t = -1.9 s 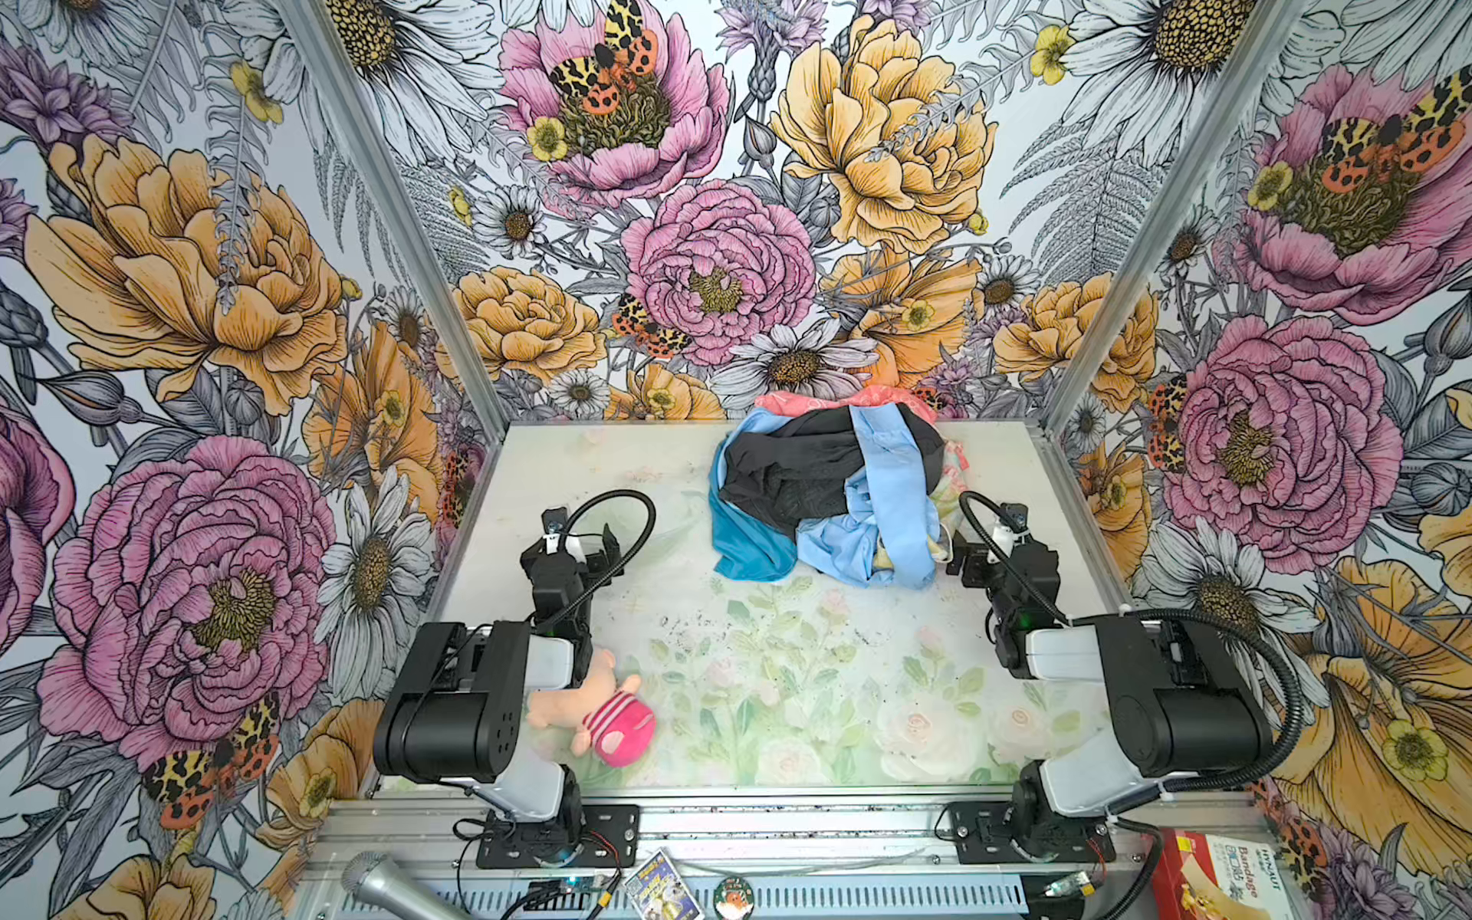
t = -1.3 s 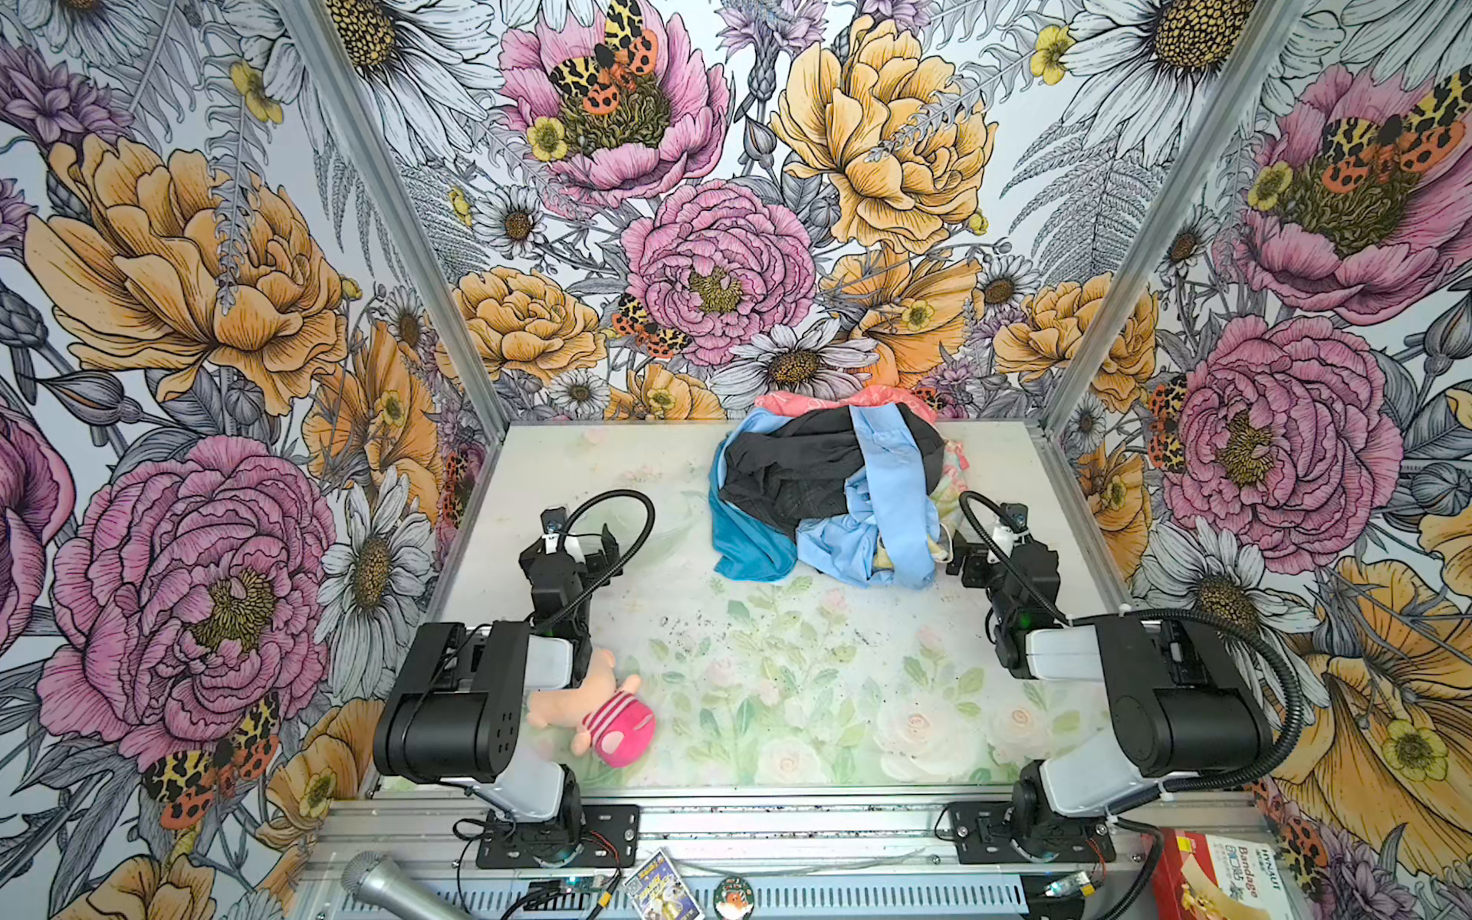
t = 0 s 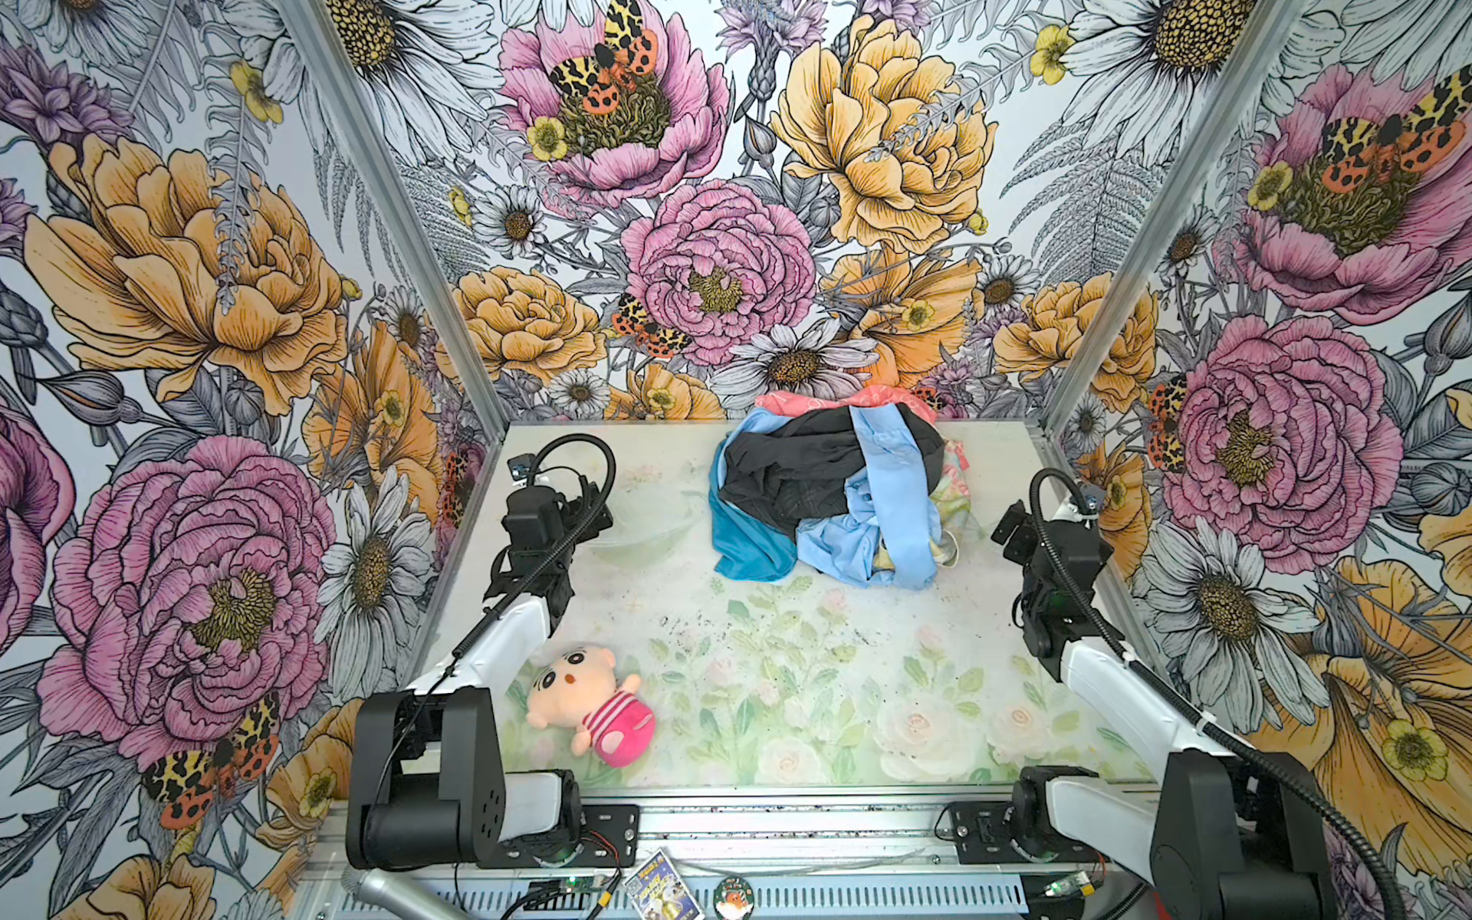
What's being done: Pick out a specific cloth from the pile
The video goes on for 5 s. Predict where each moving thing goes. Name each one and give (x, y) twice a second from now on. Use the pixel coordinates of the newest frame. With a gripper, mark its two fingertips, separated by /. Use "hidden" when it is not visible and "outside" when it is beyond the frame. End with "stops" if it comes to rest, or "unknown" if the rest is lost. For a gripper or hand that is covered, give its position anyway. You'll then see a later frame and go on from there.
teal cloth: (750, 511) (750, 511) (750, 511) (750, 511) (750, 511) (750, 511) (751, 508) (757, 495) (753, 486) (738, 466) (724, 444)
left gripper: (573, 511)/(605, 517) (623, 490)/(651, 504) (697, 508)/(713, 531) (731, 521)/(743, 549) (744, 532)/(752, 561) (743, 544)/(748, 559) (744, 536)/(749, 543) (750, 481)/(754, 488) (745, 439)/(749, 446) (731, 383)/(736, 390) (688, 337)/(692, 344)
right gripper: (994, 536)/(1017, 517) (1005, 478)/(1026, 453) (929, 490)/(943, 462) (898, 501)/(905, 475) (872, 514)/(875, 489) (867, 513)/(869, 488) (874, 508)/(877, 482) (876, 506)/(879, 478) (875, 501)/(877, 475) (851, 501)/(853, 476) (794, 512)/(794, 487)

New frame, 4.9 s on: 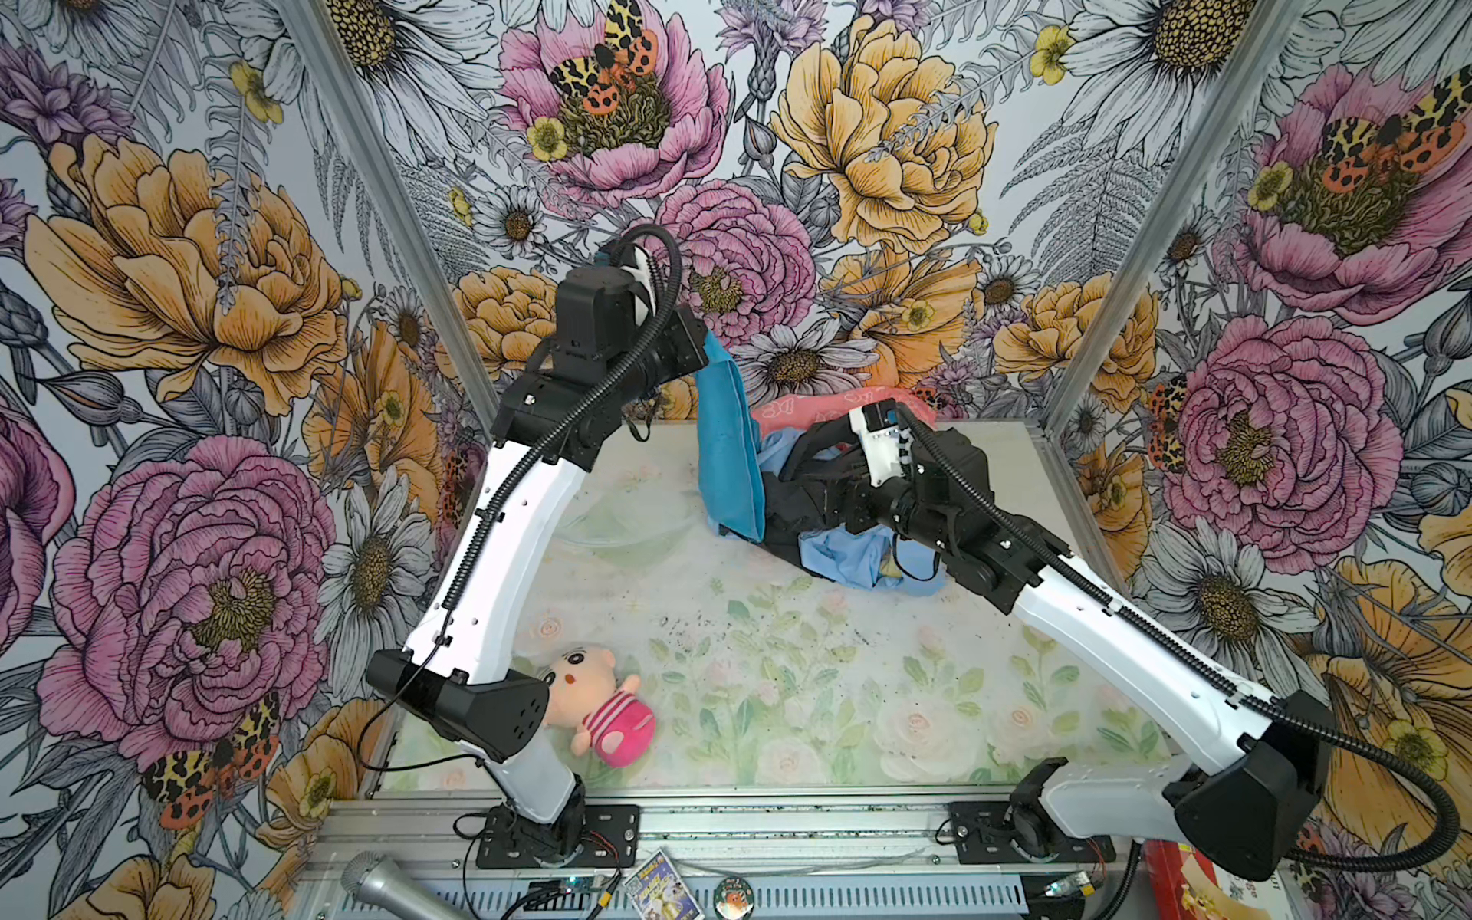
teal cloth: (729, 446) (702, 437) (638, 449) (586, 452) (538, 448) (453, 460) (477, 453) (536, 458) (537, 506) (549, 552) (559, 564)
left gripper: (702, 340)/(706, 347) (633, 324)/(637, 331) (550, 330)/(555, 337) (481, 331)/(485, 338) (430, 324)/(435, 331) (399, 321)/(404, 328) (435, 310)/(439, 317) (479, 336)/(483, 343) (478, 423)/(482, 430) (516, 493)/(520, 500) (552, 531)/(556, 538)
right gripper: (805, 511)/(805, 485) (752, 520)/(752, 495) (755, 524)/(755, 499) (774, 538)/(774, 513) (803, 557)/(803, 534) stops

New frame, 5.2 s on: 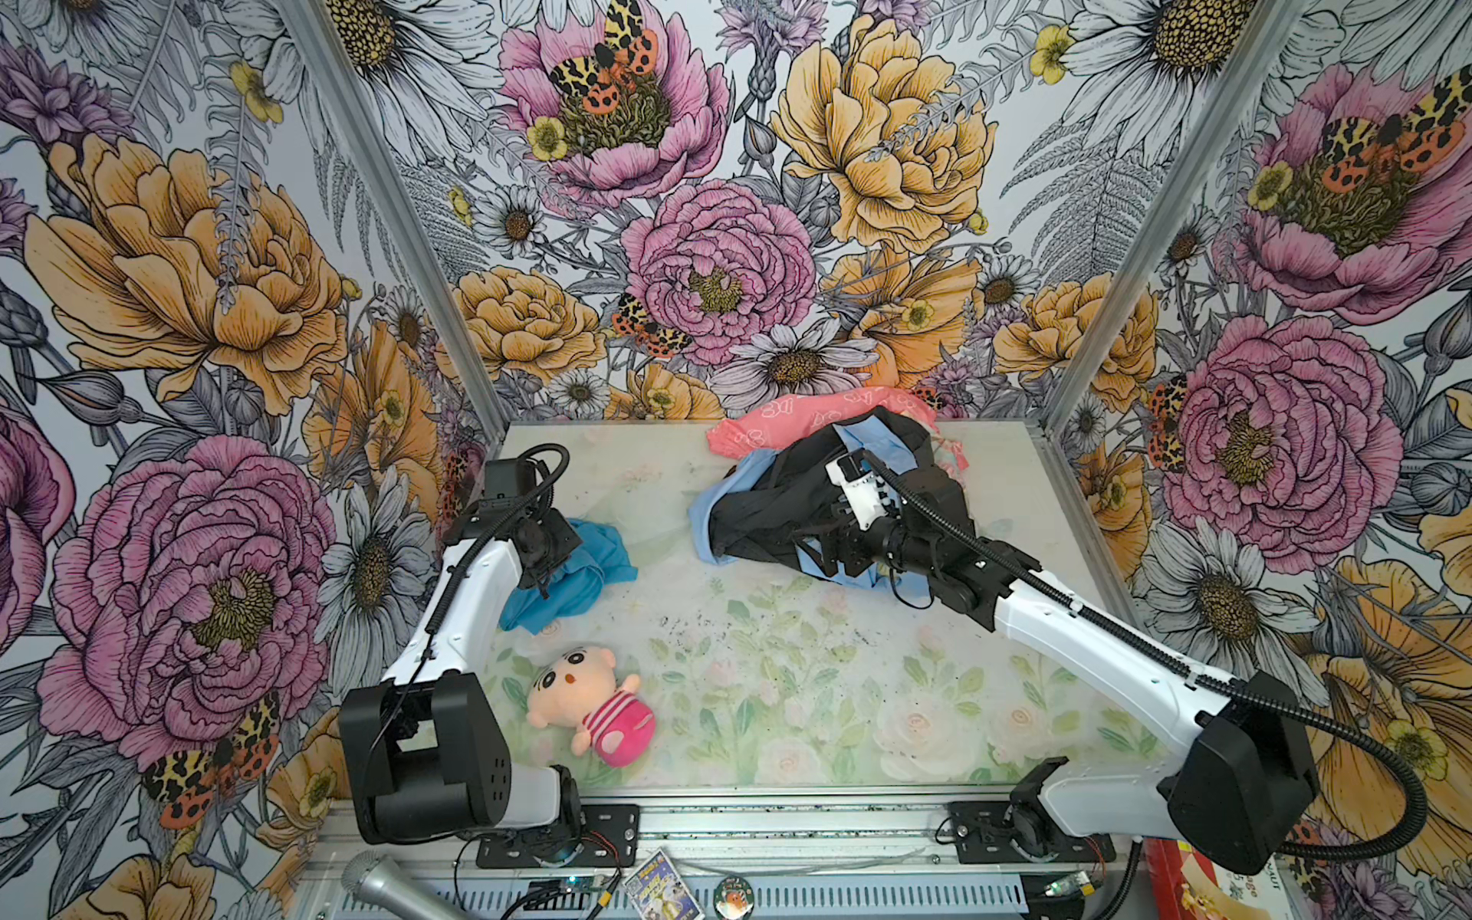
teal cloth: (561, 570) (561, 569) (558, 563) (554, 554) (552, 554) (547, 552) (537, 548) stops
left gripper: (563, 550)/(568, 557) (559, 558)/(564, 565) (552, 551)/(559, 558) (541, 534)/(560, 534) (530, 526)/(565, 506) (546, 526)/(581, 514) (565, 546)/(602, 542) (571, 570)/(608, 568) (572, 574)/(609, 573) (573, 559)/(607, 559) (575, 554)/(607, 554)
right gripper: (814, 563)/(810, 540) (817, 560)/(813, 537) (827, 549)/(822, 523) (832, 539)/(827, 512) (839, 535)/(834, 506) (858, 525)/(852, 493) (890, 532)/(883, 497) (913, 558)/(911, 523) (923, 572)/(926, 540) (941, 572)/(962, 555) (948, 565)/(978, 559)

